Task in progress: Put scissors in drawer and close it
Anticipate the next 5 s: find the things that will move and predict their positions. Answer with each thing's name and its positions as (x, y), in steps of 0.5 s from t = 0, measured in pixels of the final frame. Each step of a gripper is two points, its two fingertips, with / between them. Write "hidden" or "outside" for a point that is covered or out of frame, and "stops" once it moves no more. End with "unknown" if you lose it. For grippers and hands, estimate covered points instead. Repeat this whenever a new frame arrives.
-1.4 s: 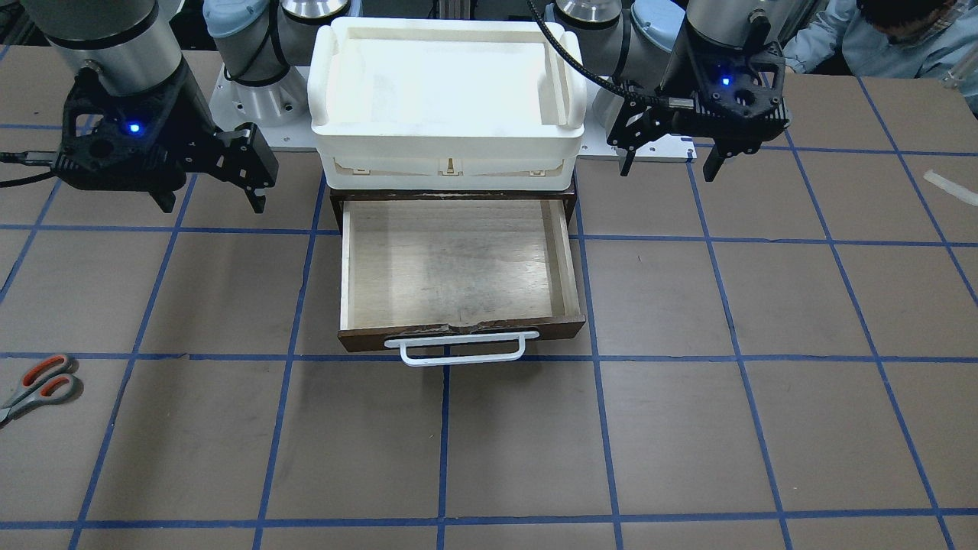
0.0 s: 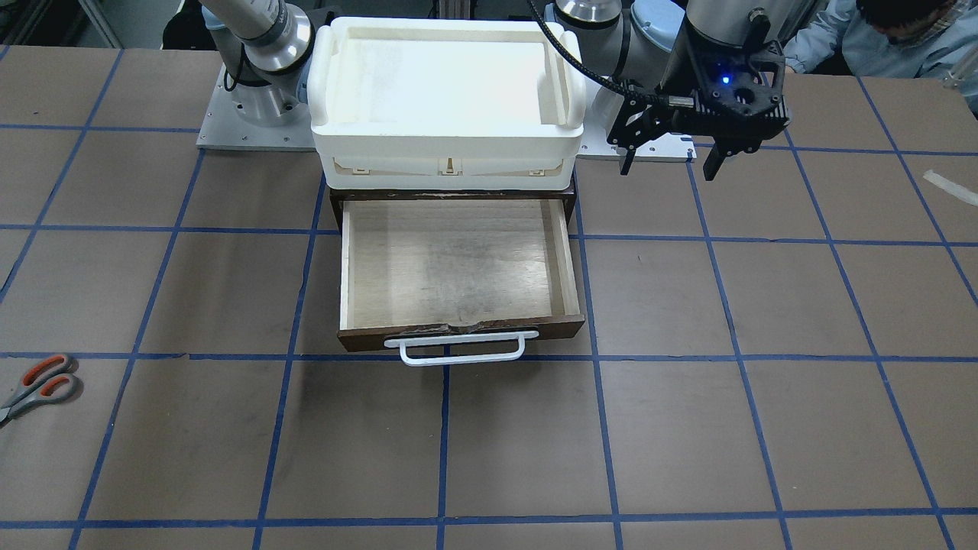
orange and grey scissors: (21, 396) (21, 396) (21, 395) (20, 393) (19, 391) (16, 387) (9, 376) (4, 361) (2, 338) (58, 340) (147, 333)
robot's right gripper: outside outside outside (20, 429)/outside (30, 419)/(1, 395) (25, 408)/(10, 396) (13, 408)/outside outside outside (25, 363)/(18, 357) (162, 342)/(155, 335)

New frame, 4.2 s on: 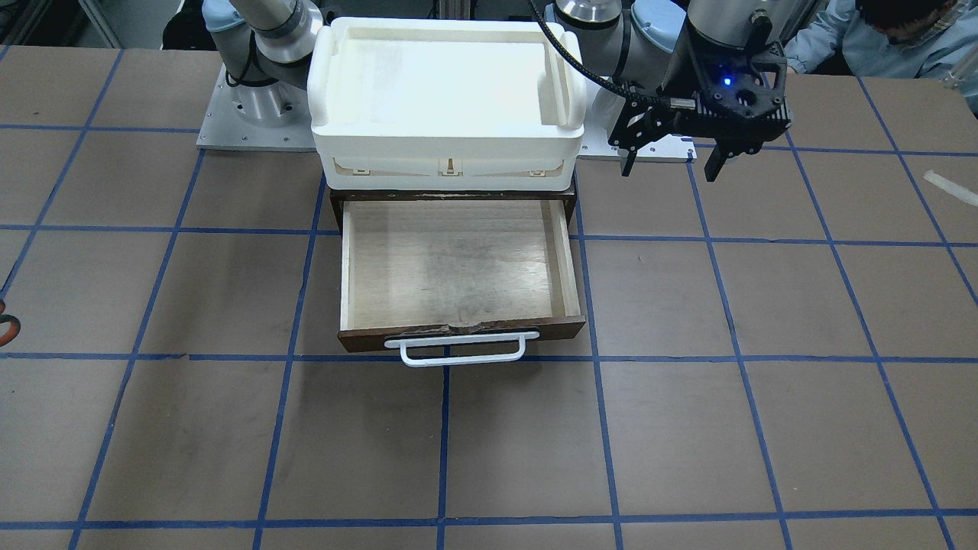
orange and grey scissors: (2, 332) (83, 344) (176, 326) (270, 305) (335, 298) (387, 297) (434, 295) (457, 286) (455, 296) stops
robot's left gripper: (706, 173)/(628, 169) (706, 173)/(628, 169) (706, 173)/(628, 169) (706, 173)/(628, 169) (706, 173)/(628, 169) (711, 171)/(633, 169) (714, 157)/(638, 159) (716, 153)/(640, 155) (715, 151)/(639, 153) (715, 151)/(639, 153) (713, 164)/(638, 168)
robot's right gripper: outside (73, 358)/(66, 351) (184, 333)/(177, 326) (273, 311)/(267, 304) (342, 306)/(338, 298) (398, 313)/(395, 305) (427, 301)/(424, 294) (453, 292)/(451, 285) (459, 303)/(452, 277) (422, 314)/(392, 261) (216, 298)/(165, 260)

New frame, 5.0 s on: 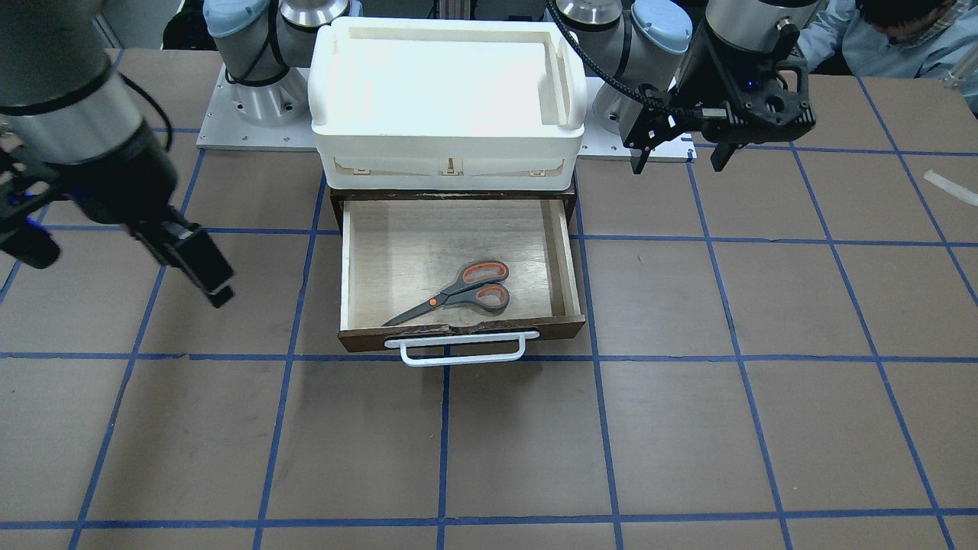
orange and grey scissors: (455, 296) (455, 296) (455, 296) (455, 296) (455, 296) (455, 296) (455, 296) (455, 296) (452, 289) (453, 269) (454, 249)
wooden drawer with white handle: (460, 275) (460, 275) (460, 275) (460, 275) (460, 275) (460, 275) (460, 275) (460, 274) (457, 268) (457, 254) (457, 240)
robot's left gripper: (713, 163)/(638, 167) (710, 193)/(635, 198) (690, 240)/(613, 248) (621, 316)/(546, 326) (567, 362)/(497, 376) (540, 376)/(474, 394) (515, 376)/(453, 393) (505, 364)/(445, 378) (500, 355)/(441, 368) (507, 333)/(445, 346) (501, 299)/(440, 312)
robot's right gripper: (225, 299)/(175, 261) (132, 250)/(59, 230) (204, 237)/(125, 227) (251, 226)/(169, 219) (259, 225)/(177, 219) (251, 227)/(169, 220) stops

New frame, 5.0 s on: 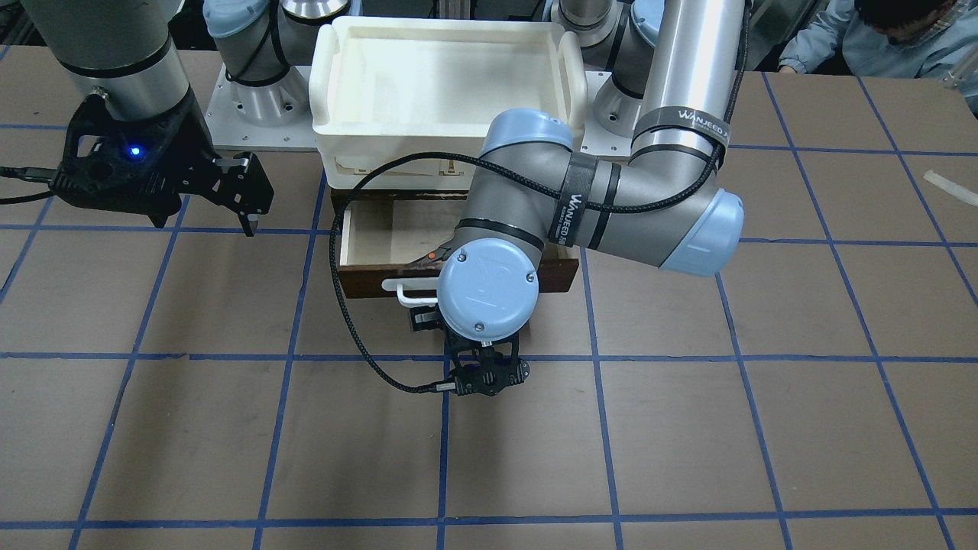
wooden drawer with white handle: (457, 240) (456, 233) (456, 226) (455, 223) (455, 222) (455, 218) stops
robot's left gripper: (501, 300)/(440, 313) (507, 259)/(447, 272) (516, 213)/(457, 226) (521, 193)/(462, 207) (512, 239)/(448, 254) (488, 262)/(429, 268) (498, 216)/(440, 224) (489, 264)/(424, 268) (563, 247)/(486, 241) (654, 148)/(576, 146) (677, 186)/(596, 180)

